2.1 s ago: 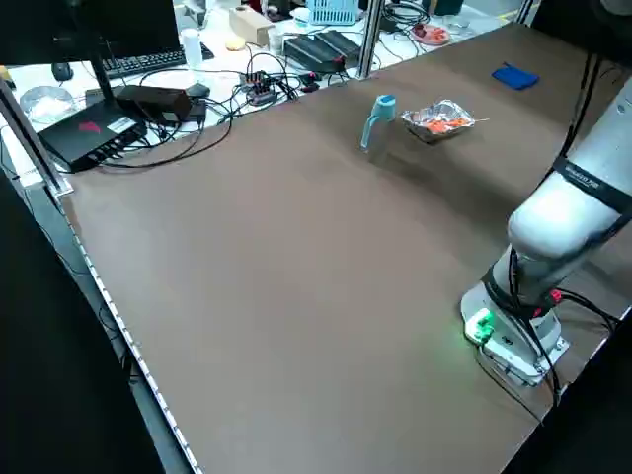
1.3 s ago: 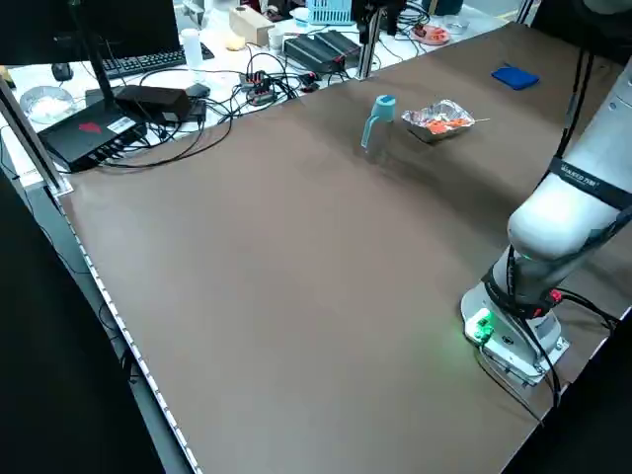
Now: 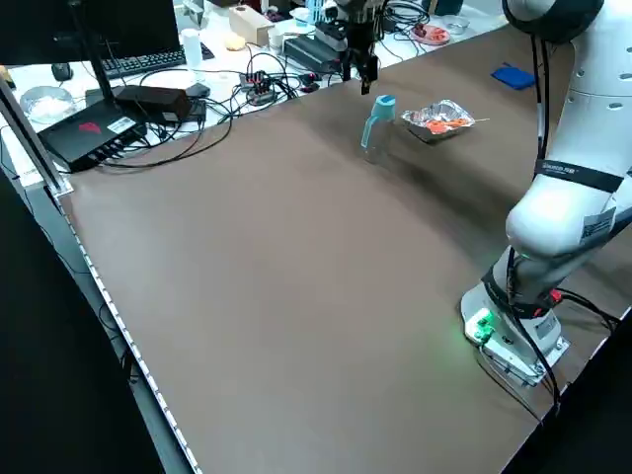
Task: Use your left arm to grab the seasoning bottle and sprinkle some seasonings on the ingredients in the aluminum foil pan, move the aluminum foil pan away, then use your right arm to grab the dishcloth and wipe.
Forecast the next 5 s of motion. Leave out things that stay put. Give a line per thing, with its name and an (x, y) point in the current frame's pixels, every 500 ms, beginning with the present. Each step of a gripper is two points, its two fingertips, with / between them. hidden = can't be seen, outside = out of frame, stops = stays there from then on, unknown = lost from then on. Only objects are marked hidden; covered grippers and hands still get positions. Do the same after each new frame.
clear seasoning bottle with blue lid and handle: (379, 129) (379, 129) (379, 129) (379, 129) (379, 129) (379, 129) (379, 129) (379, 129) (379, 121) (380, 111) (380, 101)
left gripper: (346, 80)/(365, 94) (349, 97)/(370, 111) (352, 114)/(374, 128) (355, 126)/(377, 140) (356, 130)/(375, 140) (358, 133)/(373, 141) (359, 134)/(372, 141) (361, 135)/(371, 141) (362, 127)/(371, 132) (363, 116)/(370, 121) (363, 106)/(369, 110)

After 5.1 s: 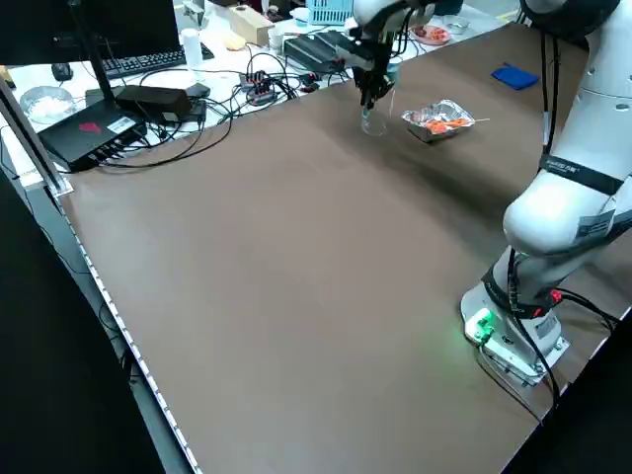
clear seasoning bottle with blue lid and handle: (380, 100) (390, 81) (400, 62) (406, 70) (411, 78) (407, 92) (408, 104) stops
left gripper: (363, 105)/(369, 109) (374, 83)/(380, 87) (384, 61)/(390, 65) (392, 63)/(398, 68) (399, 67)/(405, 72) (398, 80)/(404, 85) (401, 90)/(407, 94) stops

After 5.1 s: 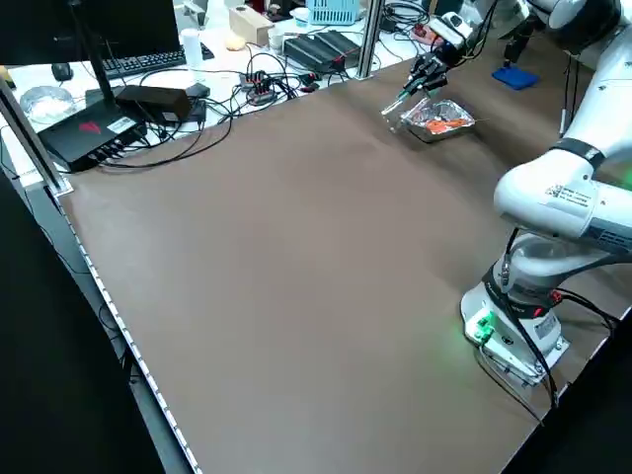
clear seasoning bottle with blue lid and handle: (412, 106) (406, 78) (398, 58) (379, 85) (359, 111) (351, 122) (348, 127) stops
blue dishcloth: (515, 77) (515, 77) (515, 77) (515, 77) (515, 76) (517, 71) (520, 63) (527, 50) (532, 40) stops
left gripper: (404, 90)/(410, 95) (393, 70)/(399, 74) (380, 56)/(386, 60) (360, 85)/(366, 89) (340, 114)/(345, 118) (332, 124)/(337, 130) (327, 127)/(334, 136) (330, 100)/(342, 113) (347, 79)/(357, 96) (379, 87)/(377, 100) (411, 95)/(397, 105)
right gripper: (505, 67)/(512, 64) (505, 71)/(513, 68) (505, 75)/(513, 72) (506, 75)/(513, 73) (507, 75)/(512, 74) (512, 67)/(516, 66) (517, 55)/(521, 54) (525, 39)/(529, 38) (530, 27)/(534, 26) stops

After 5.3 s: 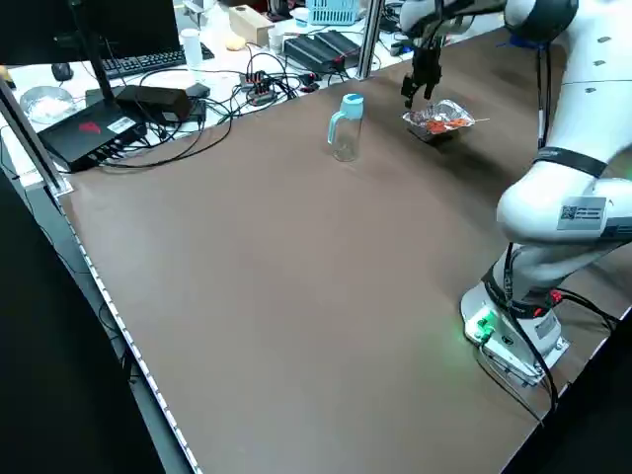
aluminum foil pan with food: (438, 121) (439, 121) (439, 121) (440, 122) (450, 125) (467, 129) (479, 139) (490, 148) stops
blue dishcloth: (530, 37) (530, 37) (529, 37) (529, 38) (527, 40) (519, 49) (490, 78) (463, 105) (455, 115) (447, 124) (442, 130)
left gripper: (428, 99)/(408, 108) (426, 112)/(412, 121) (425, 126)/(416, 134) (424, 132)/(419, 138) (434, 132)/(431, 136) (453, 132)/(450, 137) (466, 142)/(463, 147) (477, 149)/(474, 154) (453, 123)/(445, 129) (429, 97)/(415, 104) (409, 72)/(391, 79)
right gripper: (528, 24)/(532, 23) (528, 24)/(532, 23) (527, 25)/(531, 24) (527, 25)/(531, 24) (525, 27)/(529, 26) (515, 37)/(519, 37) (486, 68)/(490, 69) (458, 97)/(462, 100) (449, 107)/(453, 110) (440, 117)/(444, 120) (434, 123)/(438, 126)

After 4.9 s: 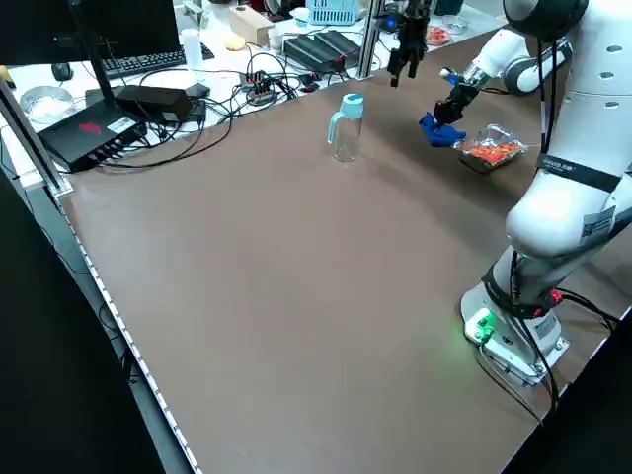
blue dishcloth: (441, 131) (442, 124) (443, 119) (441, 121) (451, 114) (471, 99) (489, 85) (501, 80) (512, 75) (518, 72) (514, 75)
left gripper: (412, 78)/(394, 86) (402, 54)/(381, 61) (394, 32)/(370, 38) (398, 26)/(371, 31) (398, 24)/(369, 28) (395, 25)/(366, 29) stops
right gripper: (433, 124)/(437, 127) (435, 118)/(439, 121) (435, 112)/(439, 115) (434, 114)/(438, 117) (445, 106)/(449, 108) (466, 89)/(470, 91) (485, 74)/(489, 75) (497, 70)/(501, 71) (508, 65)/(512, 66) (514, 64)/(519, 64) (510, 68)/(516, 68)

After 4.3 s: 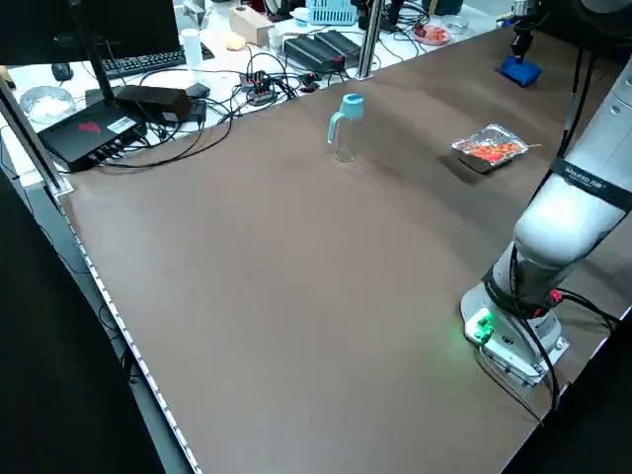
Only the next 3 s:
blue dishcloth: (519, 71) (515, 74) (511, 77) stops
right gripper: (515, 62)/(519, 63) (511, 66)/(517, 67) (507, 70)/(515, 71) (503, 74)/(512, 74) outside outside outside

